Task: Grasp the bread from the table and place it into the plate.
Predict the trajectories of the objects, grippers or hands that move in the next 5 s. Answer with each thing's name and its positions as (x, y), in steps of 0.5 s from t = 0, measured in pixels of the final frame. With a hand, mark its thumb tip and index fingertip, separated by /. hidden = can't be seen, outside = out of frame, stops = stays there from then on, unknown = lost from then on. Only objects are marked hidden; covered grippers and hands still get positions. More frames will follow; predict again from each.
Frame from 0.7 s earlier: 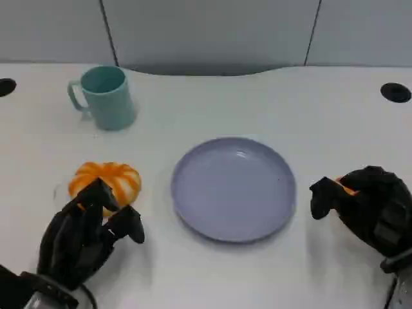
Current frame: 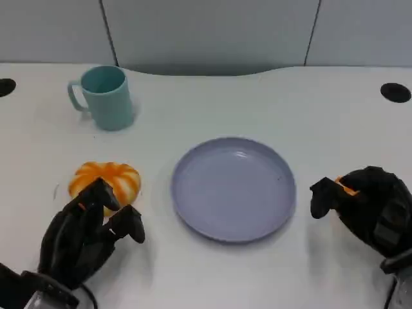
orange striped bread: (105, 188) (105, 188) (105, 188) (105, 188) (111, 191) (149, 165) (190, 170) (230, 184) (248, 200) (252, 203) (252, 203)
left robot hand: (140, 240)/(117, 207) (135, 221)/(121, 170) (130, 202)/(125, 133) (112, 203)/(121, 135) (113, 209)/(123, 172) (142, 189)/(160, 152) (178, 191)/(200, 148) (215, 200)/(239, 153) (209, 167)/(223, 107) (178, 151)/(167, 112) (157, 195)/(142, 164)
right robot hand: (317, 216)/(337, 187) (315, 211)/(337, 180) (314, 205)/(337, 172) (313, 203)/(337, 168) (317, 210)/(338, 176) (314, 211)/(336, 179) (310, 211)/(332, 178) (306, 210)/(327, 177) (303, 210)/(323, 176) (301, 209)/(321, 175) (310, 211)/(330, 178)

